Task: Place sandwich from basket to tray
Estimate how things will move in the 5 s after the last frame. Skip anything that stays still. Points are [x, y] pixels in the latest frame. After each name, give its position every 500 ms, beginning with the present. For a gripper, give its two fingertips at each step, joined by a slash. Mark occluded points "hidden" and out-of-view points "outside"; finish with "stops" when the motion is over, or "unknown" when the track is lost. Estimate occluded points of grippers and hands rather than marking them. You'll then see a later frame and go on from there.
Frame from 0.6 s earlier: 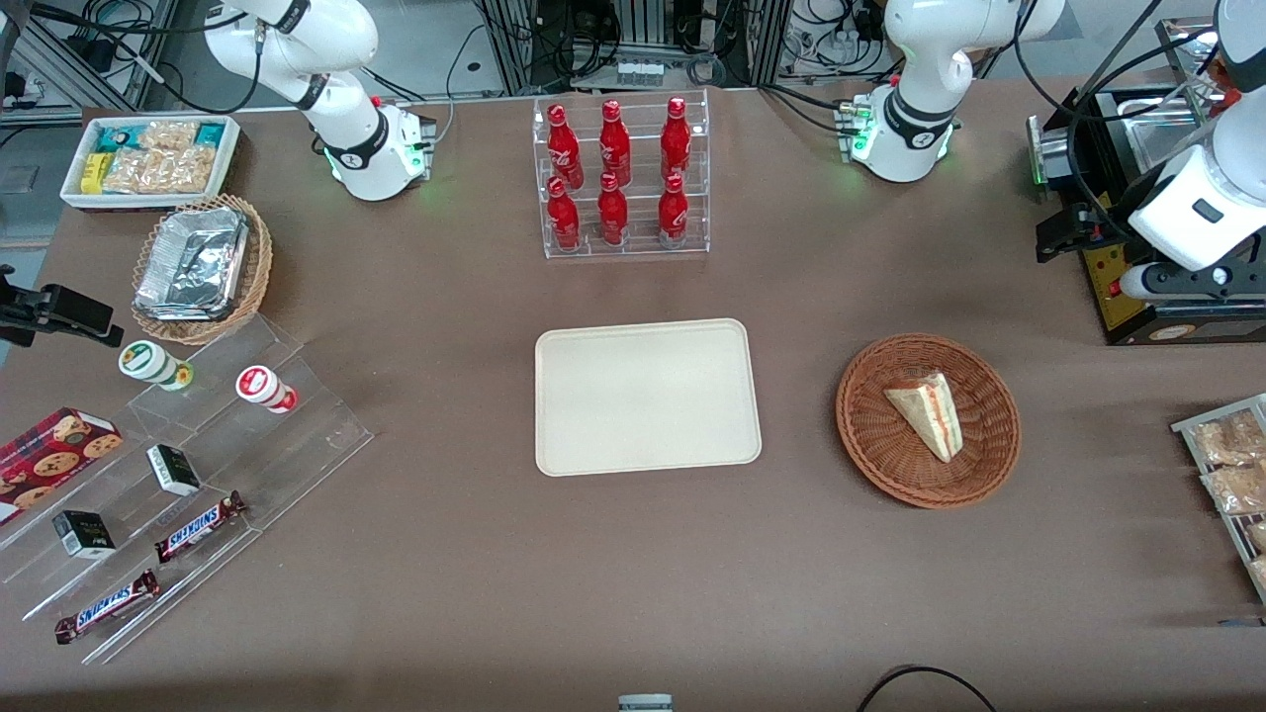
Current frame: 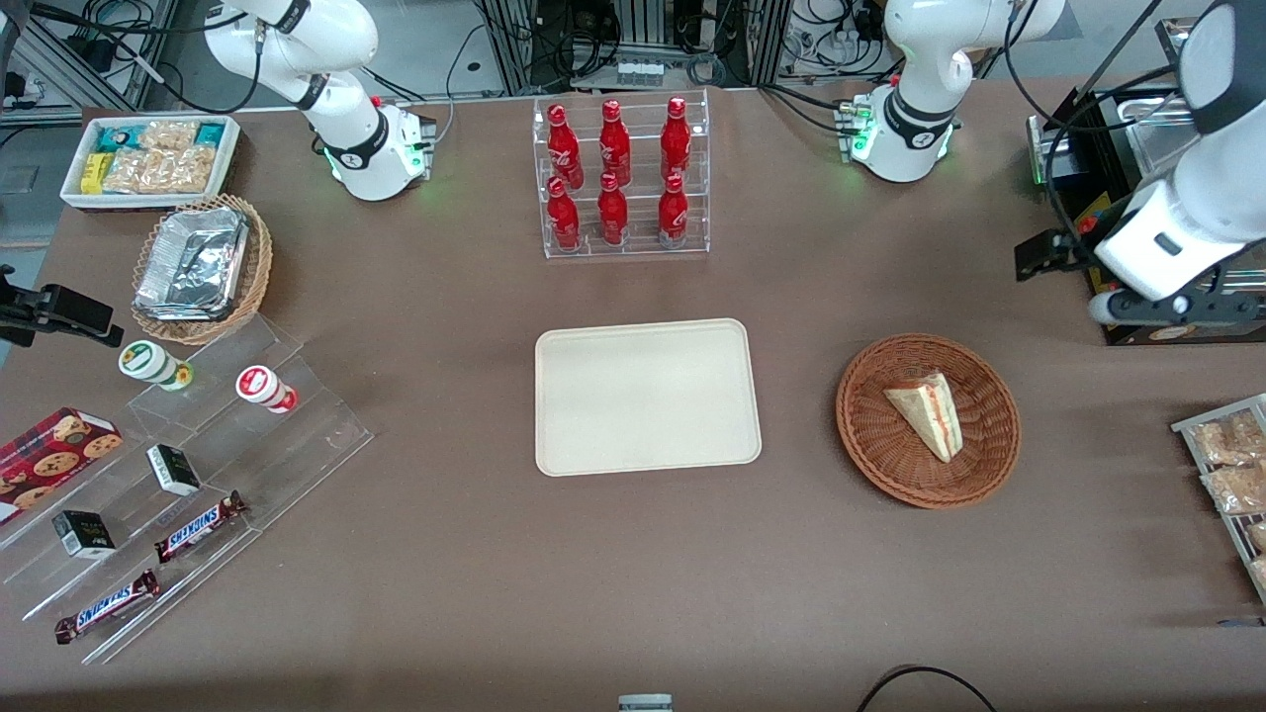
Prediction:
wrapped triangular sandwich: [928, 413] [928, 413] [928, 413] [928, 413] [929, 414] [933, 415] [934, 417] [870, 414] [771, 412] [681, 411] [647, 400]
gripper: [1020, 276]/[1096, 277] [955, 338]/[1019, 340] [939, 365]/[995, 353] [927, 400]/[966, 366] [914, 407]/[951, 374] [916, 403]/[938, 383] [934, 396]/[942, 389] [875, 394]/[883, 390] [757, 386]/[766, 383] [665, 383]/[673, 380] [638, 374]/[646, 371]

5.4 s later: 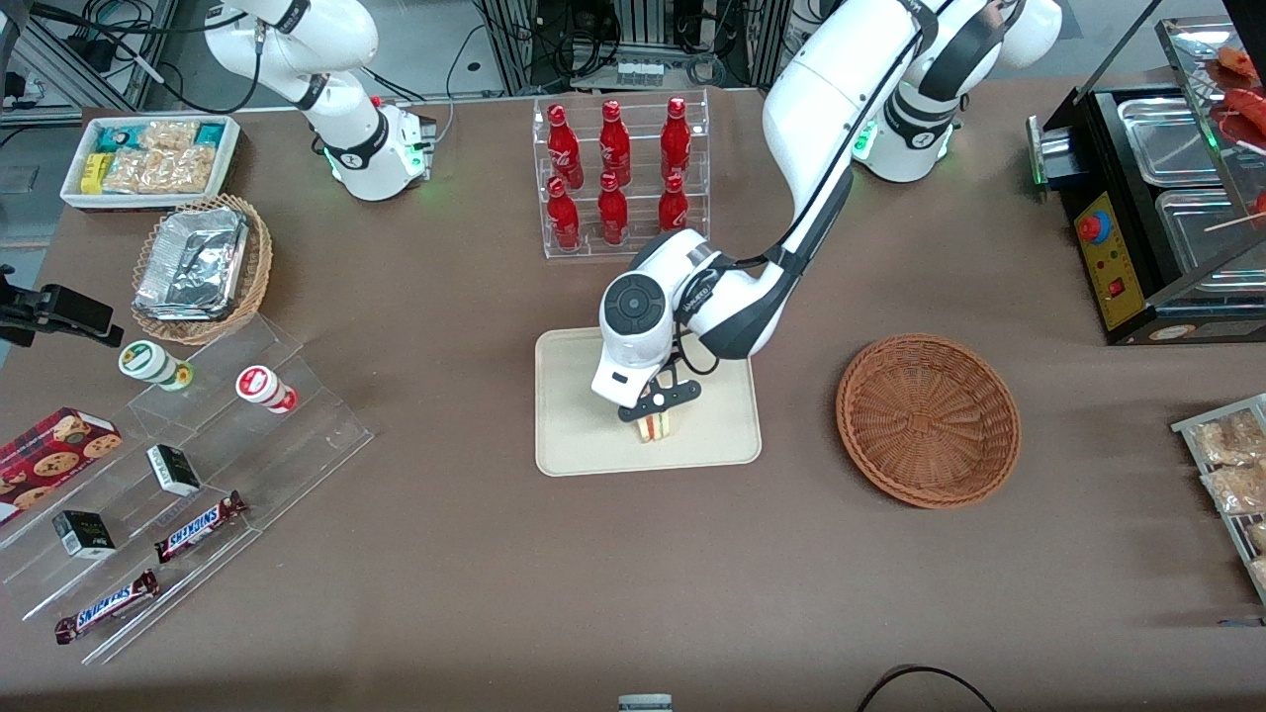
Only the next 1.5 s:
gripper: [639, 378]/[650, 374] [621, 382]/[665, 367] [628, 374]/[685, 355] [741, 406]/[803, 390]

